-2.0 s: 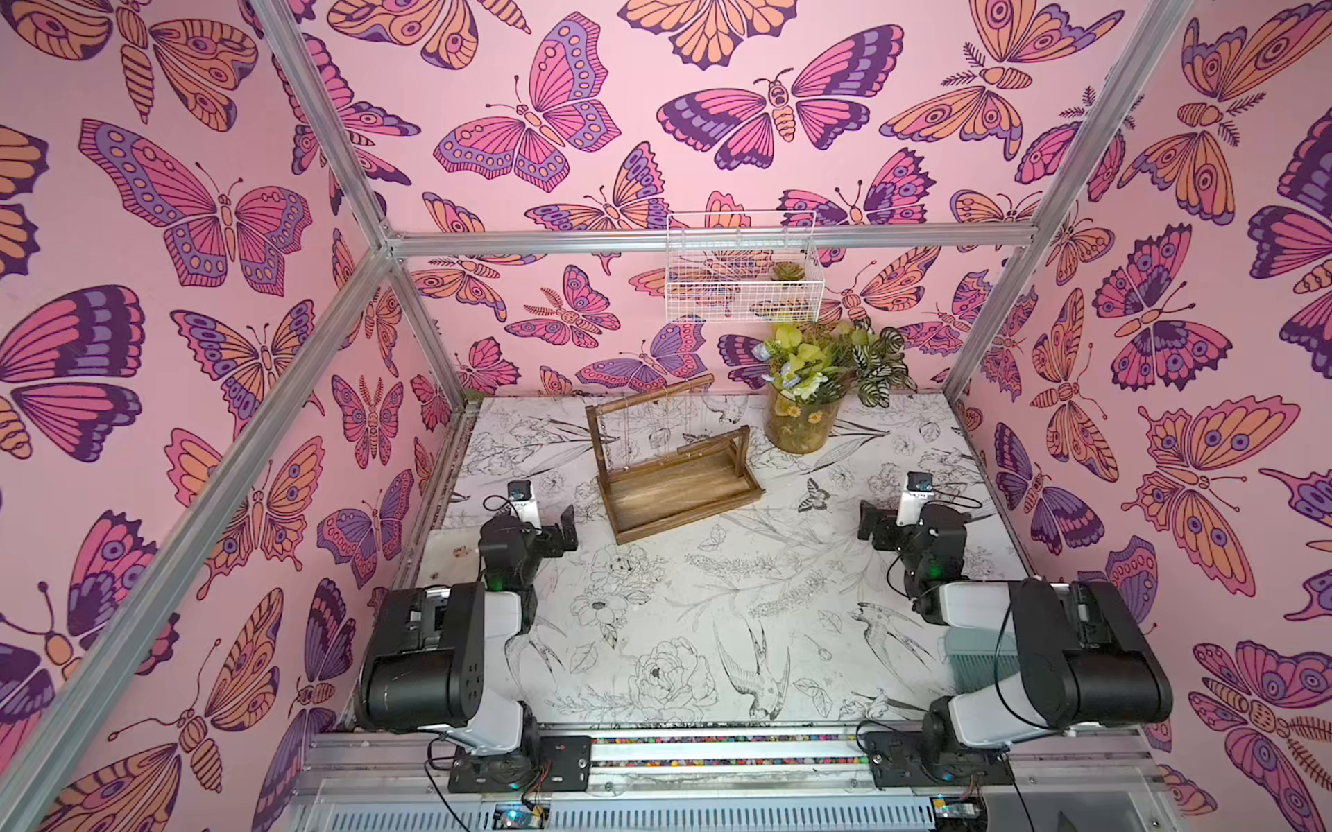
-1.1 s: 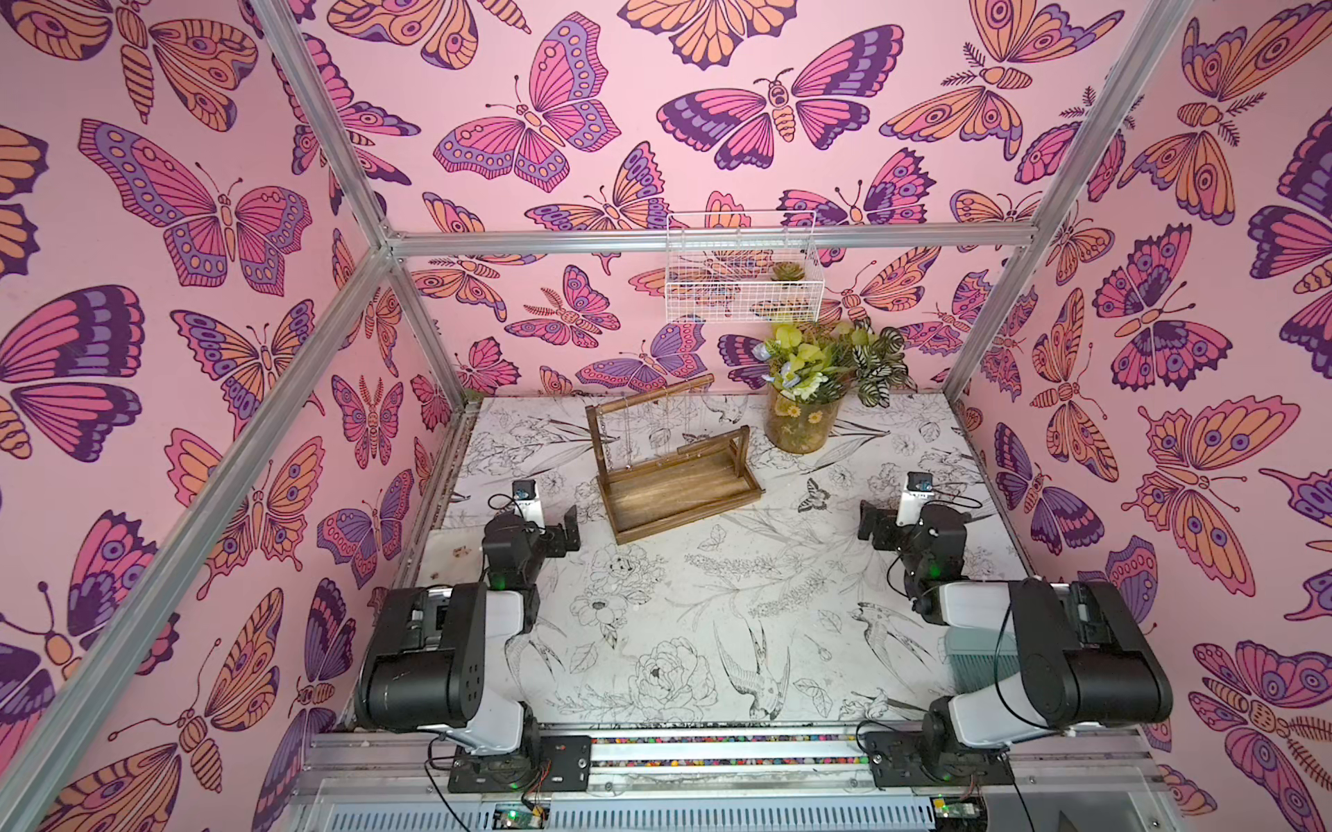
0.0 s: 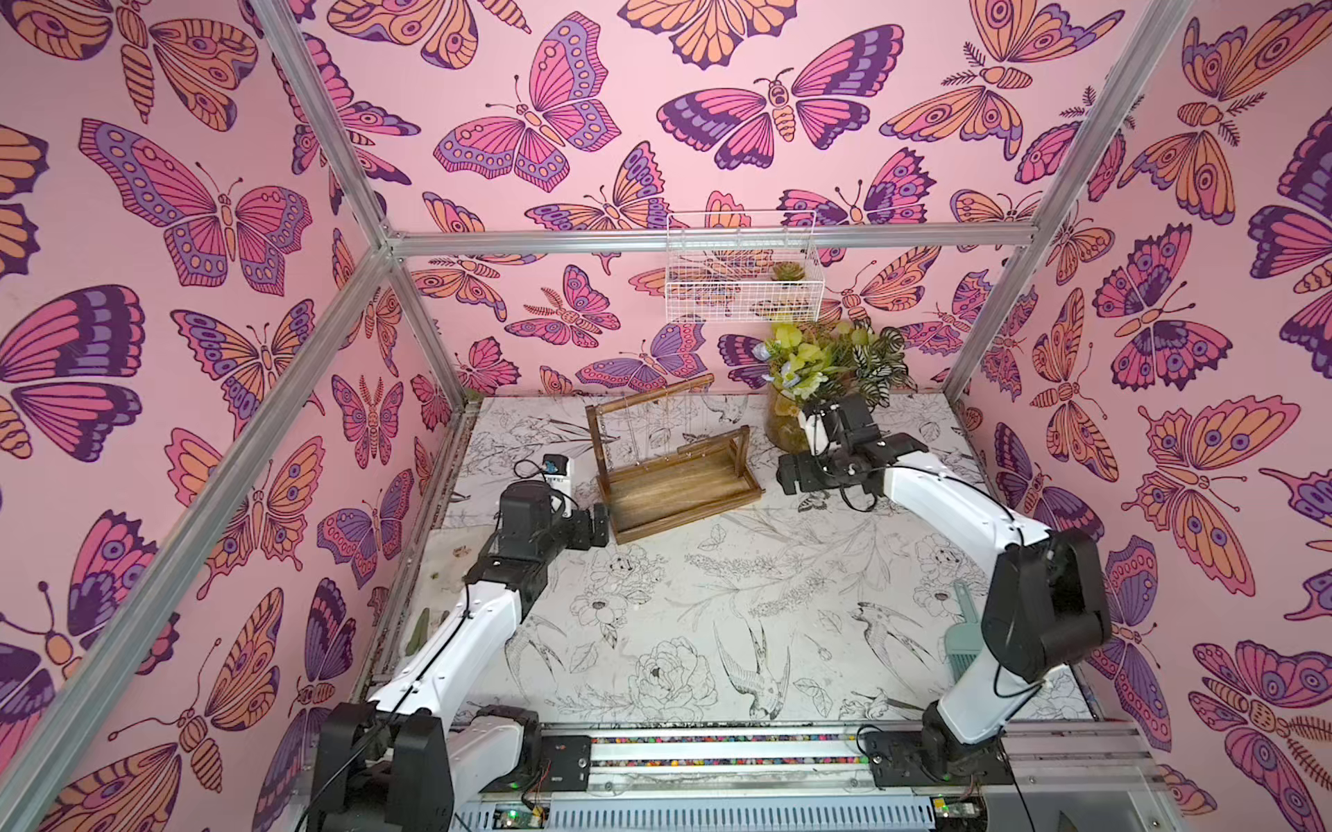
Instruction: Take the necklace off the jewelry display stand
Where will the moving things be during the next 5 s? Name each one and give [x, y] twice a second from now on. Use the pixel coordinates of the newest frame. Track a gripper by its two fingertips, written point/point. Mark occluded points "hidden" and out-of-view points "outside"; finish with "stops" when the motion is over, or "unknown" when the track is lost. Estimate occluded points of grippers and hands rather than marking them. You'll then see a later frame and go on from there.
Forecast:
wooden jewelry display stand: [670, 470] [670, 470] [670, 470] [670, 470] [671, 470] [672, 472] [679, 476] [688, 480] stops
thin silver chain necklace: [689, 416] [689, 416] [689, 416] [689, 416] [690, 416] [692, 418] [707, 424] [724, 431] [735, 435] stops
thin pale chain necklace: [672, 422] [672, 422] [672, 422] [672, 422] [673, 423] [676, 424] [690, 428] [706, 432] [717, 435] stops
robot's right gripper: [777, 477]/[822, 471] [754, 490]/[798, 486] [744, 487]/[788, 484] [742, 482]/[786, 480] [745, 486]/[788, 484] [745, 488]/[788, 486] [747, 492]/[792, 492] [757, 511]/[802, 510] [762, 522]/[808, 520] [763, 502]/[810, 501] [766, 497]/[813, 496]

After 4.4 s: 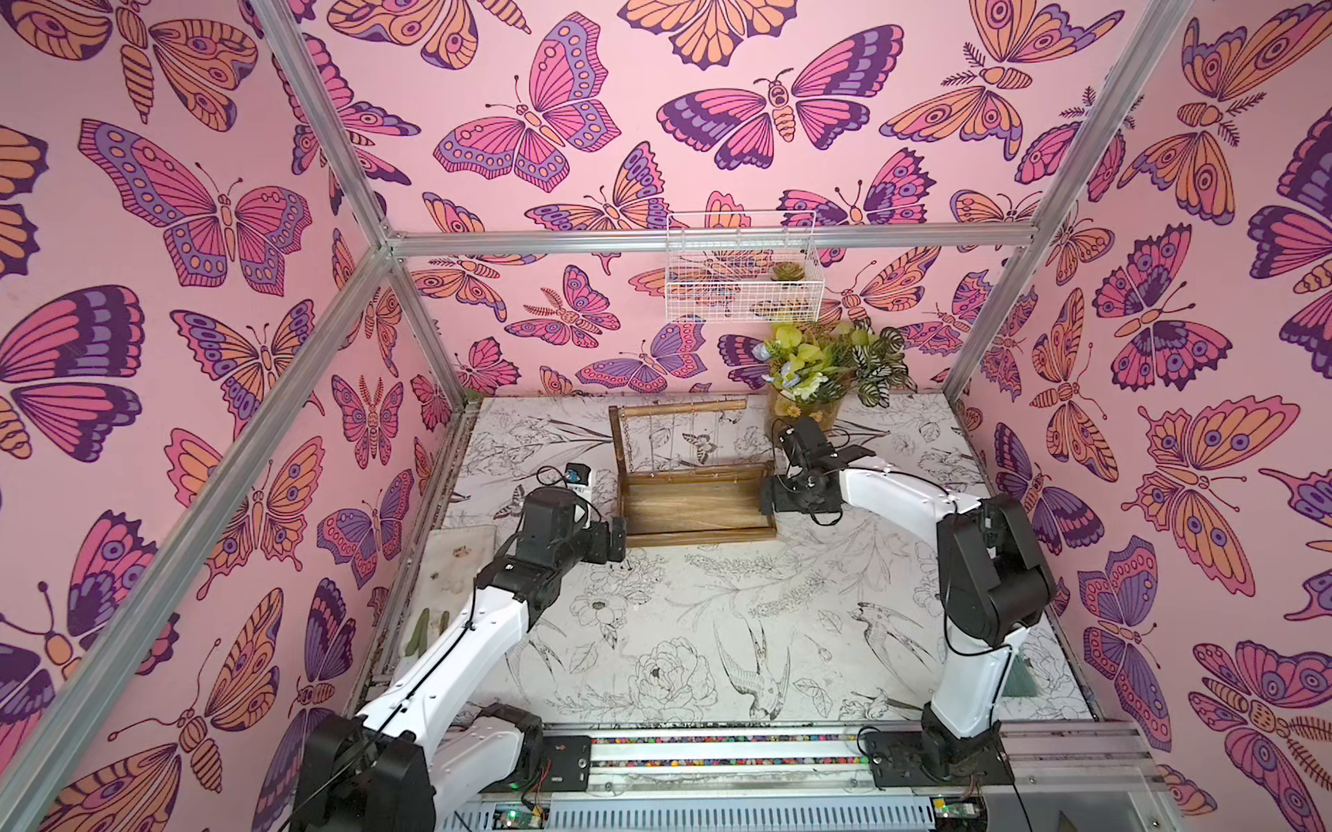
robot's left gripper: [574, 516]/[626, 522] [576, 517]/[628, 524] [585, 503]/[637, 514] [607, 508]/[653, 521] [620, 508]/[663, 521] [619, 511]/[662, 524] stops
robot's right gripper: [763, 504]/[810, 503] [765, 502]/[812, 501] [763, 478]/[806, 474] [746, 449]/[780, 442] [733, 436]/[757, 429] [730, 424]/[750, 419] [732, 413]/[744, 410] [736, 413]/[738, 412] [739, 413]/[740, 413] [744, 410]/[746, 409] [748, 401]/[750, 401]

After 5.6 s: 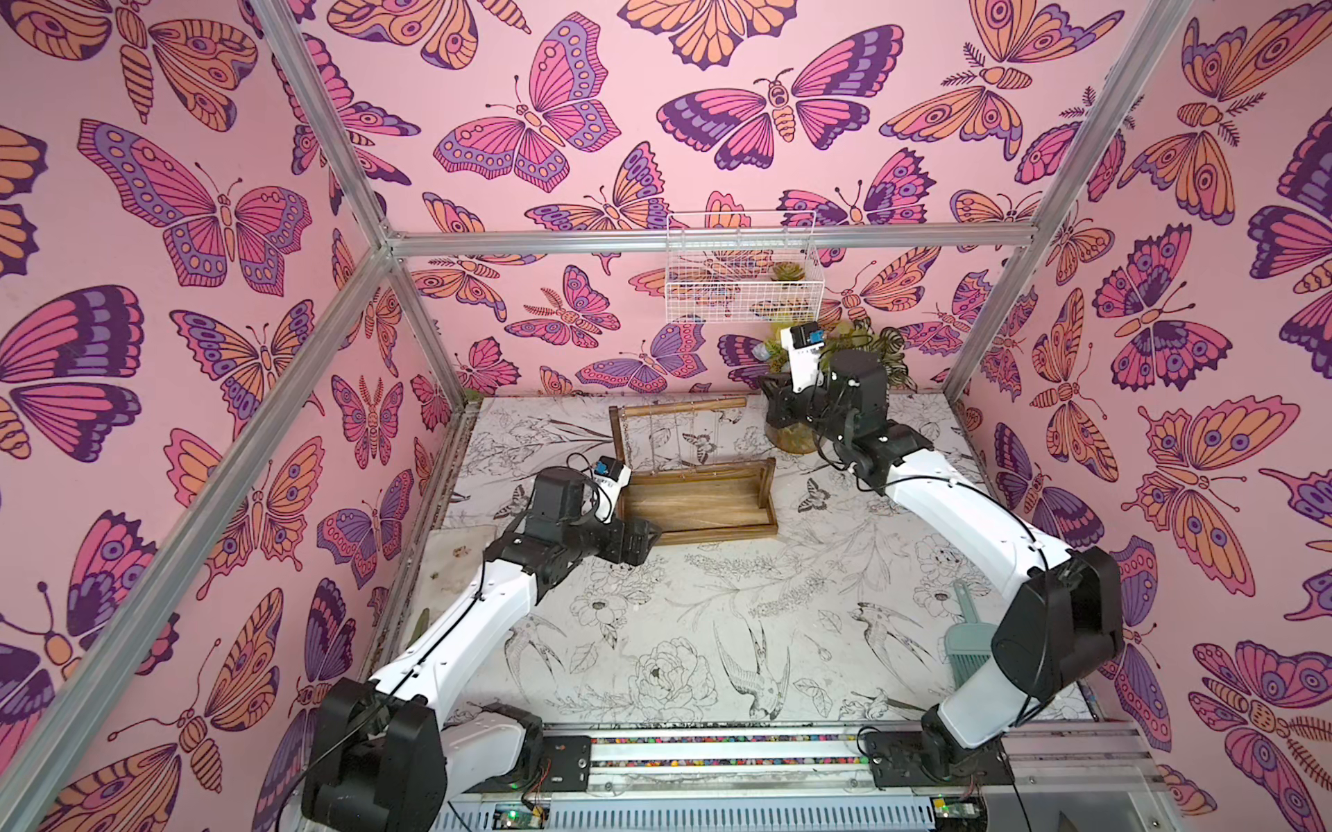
thin silver chain necklace: [756, 414] [760, 401] [751, 400] [733, 417] [718, 442] [708, 447] [710, 445] [713, 442] [718, 437] [718, 439] [708, 456]
robot's left gripper: [616, 518]/[660, 532] [625, 518]/[668, 535] [643, 510]/[681, 532] [664, 501]/[692, 531] [680, 484]/[705, 522] [706, 471]/[725, 507] [720, 471]/[732, 493] [722, 474]/[730, 488] [722, 481]/[728, 492] [723, 487]/[724, 488] [707, 500]/[709, 502]
robot's right gripper: [758, 378]/[759, 378] [764, 356]/[765, 355] [748, 352]/[750, 352] [728, 369]/[729, 368] [710, 391]/[711, 390] [703, 398]/[704, 397] [705, 396]/[706, 395] [709, 393]/[711, 391] [713, 390]/[715, 389] [715, 390]/[716, 389] [704, 410]/[705, 409]

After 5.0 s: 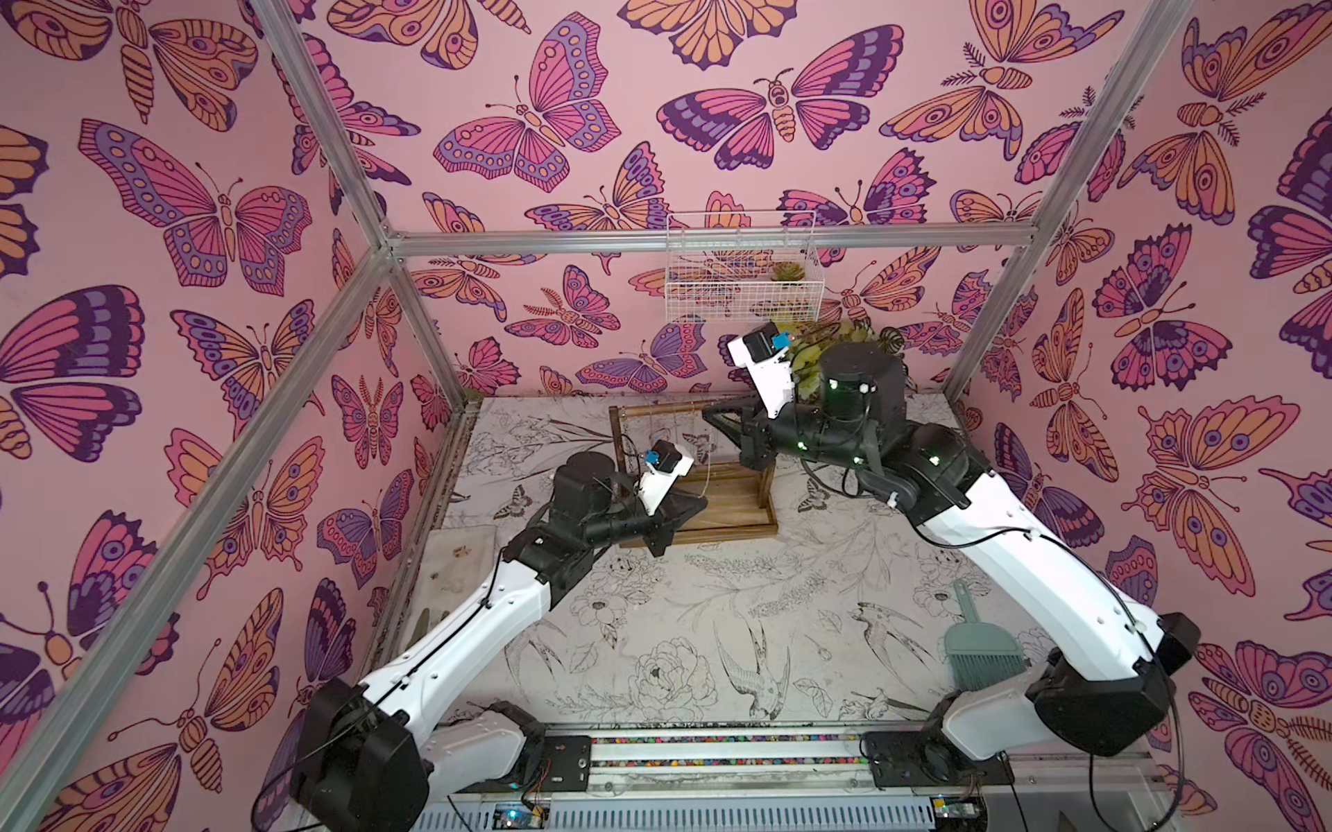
thin silver chain necklace: [708, 458] [681, 496] [662, 527] [648, 553] [634, 578] [626, 598] [622, 614] stops
robot's left gripper: [705, 502]/[707, 504] [676, 548]/[677, 550] [654, 582]/[656, 583] [642, 607]/[643, 608] [630, 632]/[631, 633] [623, 649]/[625, 650] [617, 664]/[619, 664] [614, 674]/[616, 675] stops
robot's right gripper: [703, 413]/[704, 412] [677, 449]/[678, 448] [649, 482]/[650, 482] [635, 496]/[637, 495] [624, 524]/[625, 523] [621, 546]/[623, 546] [623, 560]/[624, 559] [622, 564]/[623, 564] stops

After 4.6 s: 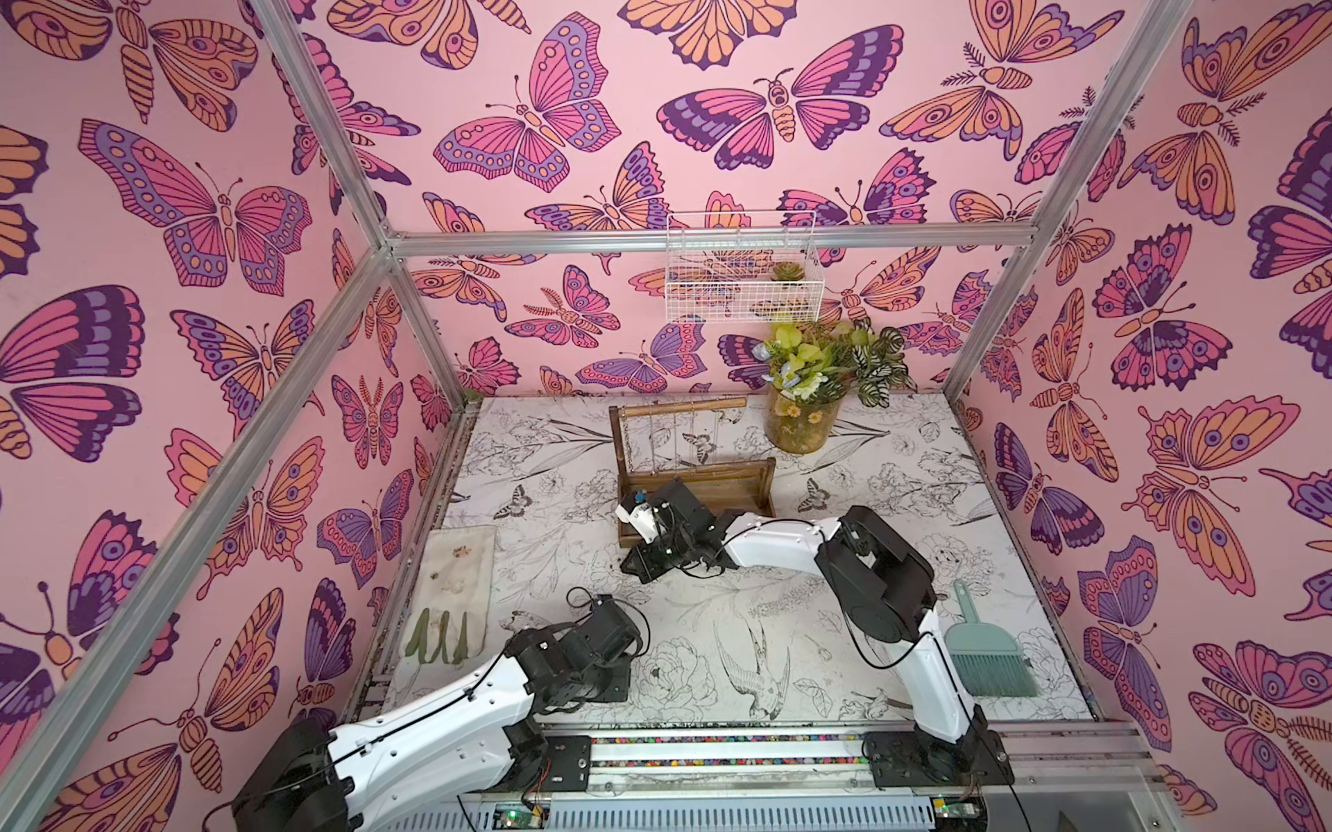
robot's left gripper: [613, 679]/[616, 679] [612, 681]/[617, 681] [612, 680]/[618, 681] [610, 680]/[621, 680] [609, 677]/[626, 677] [604, 676]/[631, 677] [595, 661]/[637, 664] [598, 610]/[655, 619] [600, 552]/[653, 555] [606, 525]/[654, 523] [605, 525]/[649, 521]
robot's right gripper: [621, 569]/[622, 568] [624, 575]/[625, 574] [620, 572]/[628, 568] [611, 571]/[632, 560] [609, 577]/[636, 564] [608, 573]/[640, 559] [615, 555]/[650, 541] [655, 506]/[692, 495] [713, 455]/[750, 446] [720, 436]/[742, 430] [714, 419]/[734, 414]

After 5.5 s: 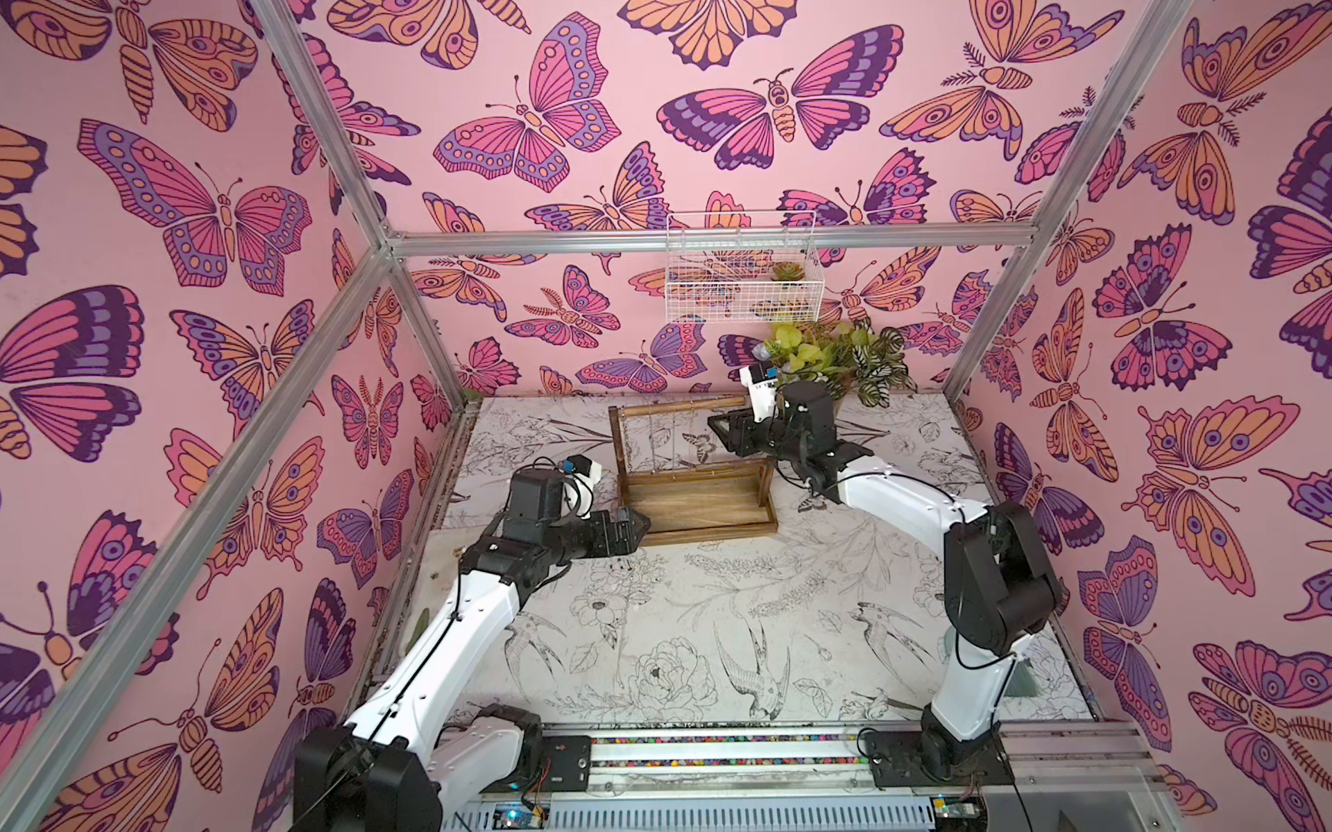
thin pale chain necklace: [718, 435] [718, 435] [718, 435] [718, 435] [718, 435] [725, 431] [735, 426] [742, 420] [748, 413] [757, 407] [762, 406]
robot's left gripper: [605, 527]/[649, 523] [604, 530]/[648, 526] [603, 532]/[647, 528] [602, 535]/[646, 531] [602, 536]/[646, 532] [602, 538]/[646, 534] [601, 538]/[646, 534] [600, 541]/[645, 537] [603, 541]/[647, 538] [616, 542]/[659, 543] [633, 534]/[674, 543]
robot's right gripper: [708, 421]/[727, 416] [707, 418]/[722, 414] [709, 417]/[717, 415] [710, 413]/[711, 412] [713, 413]/[714, 413] [722, 409]/[723, 409] [739, 408]/[740, 407] [755, 398]/[756, 398] [762, 390]/[763, 389] [765, 377]/[766, 377] [756, 371]/[758, 371]

